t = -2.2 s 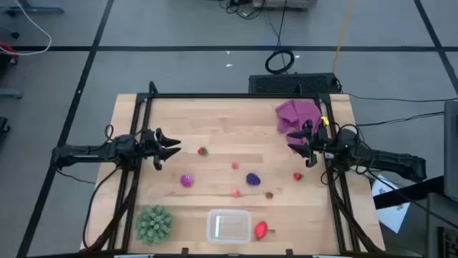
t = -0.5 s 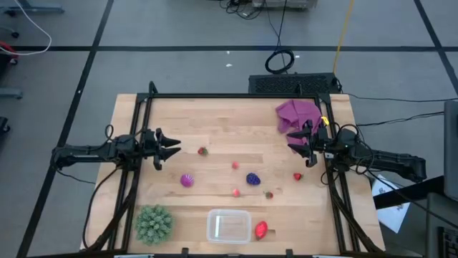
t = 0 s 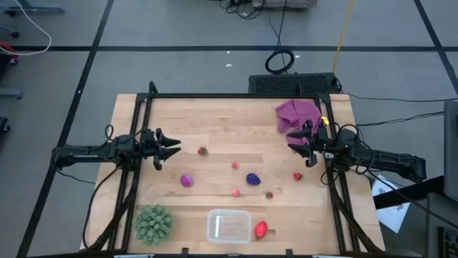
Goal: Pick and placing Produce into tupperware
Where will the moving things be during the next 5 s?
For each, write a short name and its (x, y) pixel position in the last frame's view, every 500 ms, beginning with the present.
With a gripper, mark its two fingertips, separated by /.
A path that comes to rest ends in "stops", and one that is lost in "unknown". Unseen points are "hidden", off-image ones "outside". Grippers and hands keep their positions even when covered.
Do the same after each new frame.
robot's left gripper: (181, 143)/(181, 150) (181, 143)/(181, 150) (179, 134)/(180, 141) (180, 137)/(181, 144) (159, 117)/(162, 124) (166, 124)/(169, 131) (179, 135)/(181, 142) (179, 136)/(181, 143) (178, 133)/(181, 140) stops
robot's right gripper: (286, 146)/(286, 137) (287, 145)/(286, 137) (288, 144)/(287, 136) (296, 140)/(296, 130) (298, 121)/(301, 111) (274, 123)/(276, 114) (263, 135)/(264, 127) (260, 140)/(261, 131) (255, 139)/(256, 130) (251, 145)/(252, 137) (250, 148)/(252, 140)

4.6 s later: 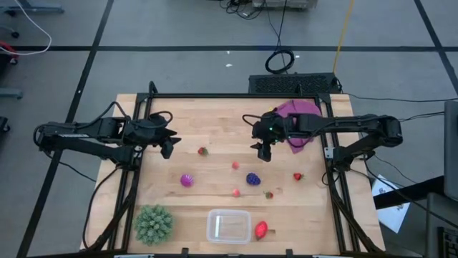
robot's left gripper: (178, 134)/(182, 139) (178, 134)/(182, 139) (177, 133)/(182, 139) (184, 140)/(188, 146) (190, 145)/(194, 151) (197, 149)/(201, 156) (197, 152)/(201, 159) (197, 150)/(200, 157) (197, 146)/(201, 153) (200, 145)/(204, 151) (199, 143)/(205, 153)
robot's right gripper: (251, 146)/(252, 138) (250, 148)/(251, 139) (248, 147)/(250, 139) (249, 147)/(251, 139) (251, 141)/(252, 133) (252, 136)/(254, 128) stops

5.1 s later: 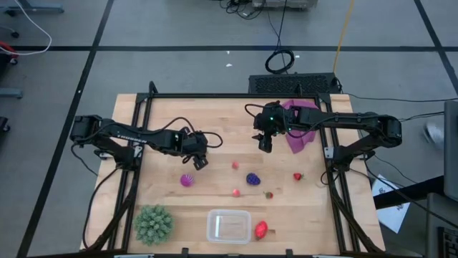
robot's left gripper: (199, 143)/(205, 153) (198, 146)/(203, 156) (197, 147)/(202, 157) (199, 144)/(204, 154) (199, 147)/(204, 156) (200, 149)/(203, 154) (201, 149)/(203, 154) (204, 148)/(207, 154) (216, 174)/(217, 181) (226, 204)/(227, 212) (225, 224)/(226, 232)
robot's right gripper: (252, 136)/(254, 128) (254, 137)/(256, 129) (254, 137)/(256, 129) (254, 137)/(255, 129) (254, 137)/(255, 129) (254, 137)/(255, 129) (253, 135)/(255, 127) (258, 121)/(261, 113) (261, 112)/(265, 105) stops

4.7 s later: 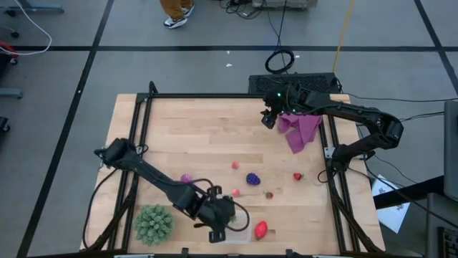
robot's left gripper: (228, 214)/(229, 222) (222, 227)/(224, 235) (222, 222)/(224, 230) (223, 221)/(224, 229) (224, 219)/(226, 227) (220, 217)/(222, 224) (220, 217)/(222, 224) (220, 216)/(223, 224) (220, 214)/(224, 225) stops

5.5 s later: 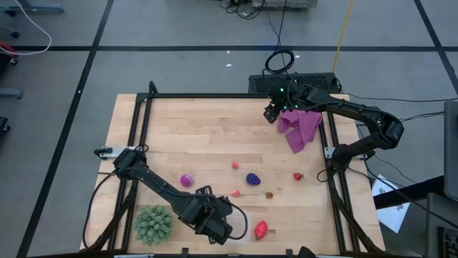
robot's left gripper: (216, 206)/(220, 219) (208, 195)/(212, 208) (203, 179)/(207, 191) (173, 163)/(182, 171) (176, 173)/(185, 180) (182, 174)/(190, 181) (184, 173)/(192, 179) (180, 171)/(191, 180) (180, 170)/(192, 179) (182, 173)/(193, 181) (181, 174)/(193, 182)

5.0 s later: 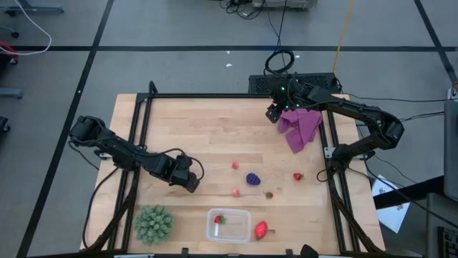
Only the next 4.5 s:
robot's left gripper: (181, 174)/(193, 182) (181, 177)/(192, 186) (182, 176)/(193, 184) (183, 176)/(192, 183) (187, 174)/(195, 181) (207, 181)/(215, 191) (235, 213)/(239, 225) (235, 212)/(239, 226) (230, 209)/(235, 222) (225, 216)/(230, 229)

